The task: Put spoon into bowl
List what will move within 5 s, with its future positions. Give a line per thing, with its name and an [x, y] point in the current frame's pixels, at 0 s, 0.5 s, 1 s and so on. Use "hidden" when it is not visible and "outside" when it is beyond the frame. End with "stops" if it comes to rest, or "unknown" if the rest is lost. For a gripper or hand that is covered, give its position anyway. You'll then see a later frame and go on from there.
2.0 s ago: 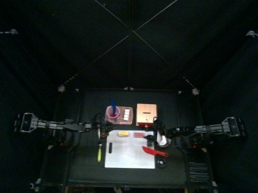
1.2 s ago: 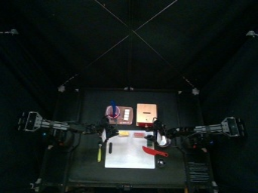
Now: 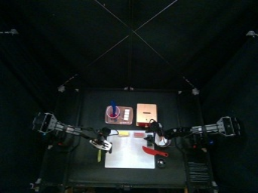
spoon with green handle: [100, 151] [100, 151] [100, 151] [100, 151] [103, 149] [114, 143] [125, 136] [131, 131] [135, 129] [137, 128] [138, 129]
robot's left gripper: [104, 149] [98, 153] [98, 155] [100, 156] [102, 157] [109, 143] [121, 139] [126, 135] [133, 131] [134, 134] [136, 134]
robot's right gripper: [148, 135] [147, 135] [147, 135] [148, 135] [148, 136] [148, 136] [147, 136] [147, 134] [143, 132] [142, 129] [142, 129]

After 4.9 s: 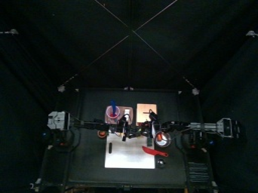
spoon with green handle: [138, 129] [139, 129] [141, 127] [144, 128] [152, 135] [163, 142] [168, 150] [167, 148] [166, 146] [166, 145] [166, 143]
robot's left gripper: [136, 135] [137, 133] [137, 134] [137, 134] [131, 135] [130, 136] [126, 136] [122, 134] [120, 133] stops
robot's right gripper: [142, 129] [142, 129] [142, 128] [143, 129] [151, 134] [163, 139] [169, 147] [166, 145] [165, 143] [166, 141] [166, 140]

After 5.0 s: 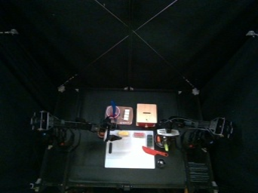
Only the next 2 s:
robot's left gripper: [119, 133] [119, 133] [117, 129] stops
robot's right gripper: [166, 140] [163, 136] [162, 129] [151, 132] [151, 133]

